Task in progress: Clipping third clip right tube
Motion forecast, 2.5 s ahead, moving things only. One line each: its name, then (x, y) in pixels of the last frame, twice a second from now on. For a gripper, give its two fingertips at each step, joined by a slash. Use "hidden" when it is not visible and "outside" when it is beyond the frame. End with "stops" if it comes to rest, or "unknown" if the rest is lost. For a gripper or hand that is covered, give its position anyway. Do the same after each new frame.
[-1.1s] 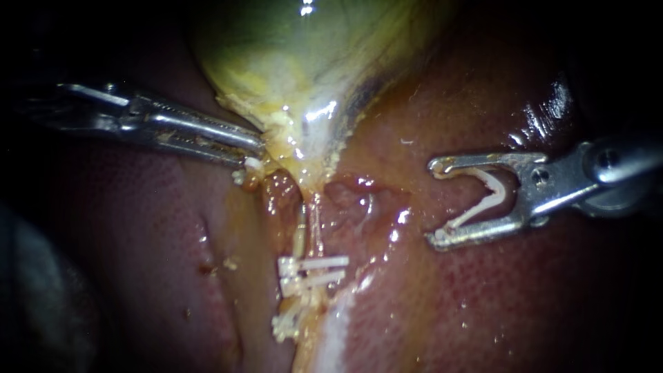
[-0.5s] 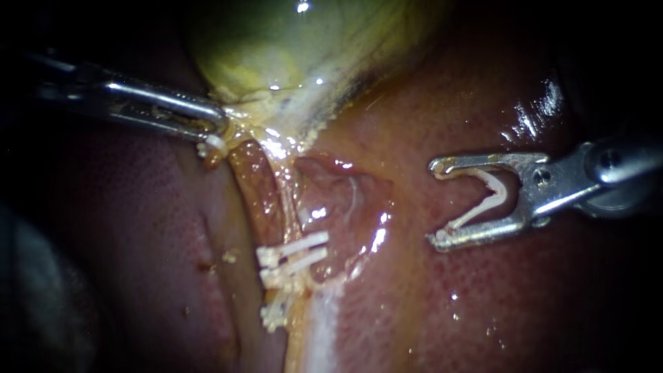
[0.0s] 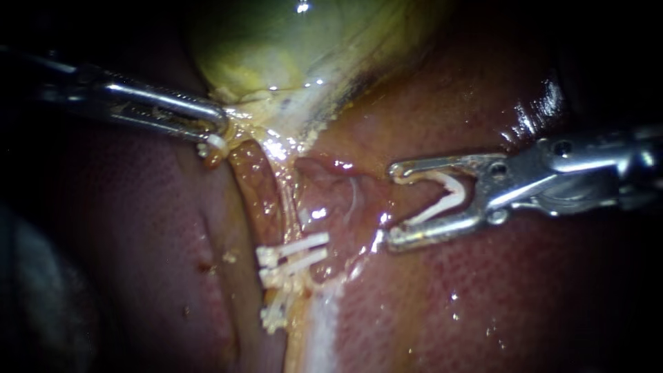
white surgical clip: (432, 199) (348, 202) (293, 198) (276, 171) (271, 156) (270, 148)
thin tissue tube with clips: (293, 242) (293, 245) (295, 245) (293, 233) (290, 221) (291, 216)
right gripper: (391, 170)/(388, 241) (316, 183)/(304, 231) (267, 183)/(245, 217) (249, 156)/(229, 186) (242, 142)/(221, 168) (238, 139)/(224, 156)

